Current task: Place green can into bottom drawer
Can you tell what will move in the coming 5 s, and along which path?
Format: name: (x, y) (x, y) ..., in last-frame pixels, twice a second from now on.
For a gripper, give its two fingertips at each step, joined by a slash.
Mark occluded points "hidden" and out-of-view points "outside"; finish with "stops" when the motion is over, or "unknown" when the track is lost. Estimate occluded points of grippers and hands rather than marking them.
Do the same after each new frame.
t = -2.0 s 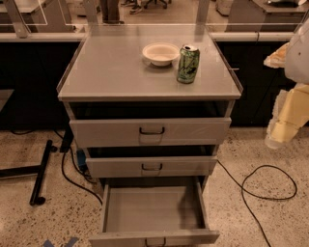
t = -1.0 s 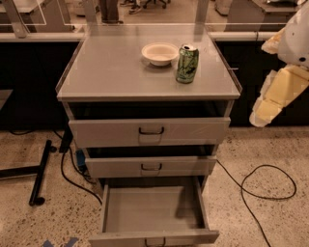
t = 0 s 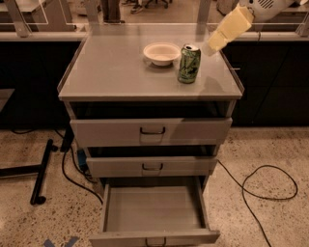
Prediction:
green can: (188, 64) (188, 64) (188, 64) (188, 64) (188, 64) (192, 62) (196, 61) (204, 63) (212, 65) (226, 92) (226, 112)
robot gripper: (207, 52)/(206, 44) (184, 47)/(186, 40) (165, 50)/(169, 44) (163, 54)/(169, 47) (170, 59)/(177, 51) (179, 61)/(186, 52) (186, 61)/(192, 52) (195, 63)/(201, 54) (204, 65)/(209, 55) (219, 93)/(222, 83) (220, 112)/(223, 103)

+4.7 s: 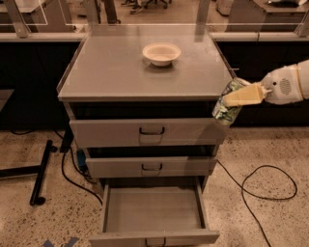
green can: (230, 102) (224, 118) (217, 134) (206, 150) (185, 166) (165, 182) (151, 189) (141, 193) (134, 198) (129, 203) (126, 210)
robot gripper: (224, 102)/(227, 92) (217, 117)/(221, 109) (211, 133)/(214, 125) (200, 148)/(203, 142) (180, 163)/(183, 159) (160, 178)/(164, 175) (147, 185)/(151, 183) (138, 188)/(141, 187) (132, 192)/(135, 191) (127, 196)/(131, 196) (123, 202)/(127, 201)

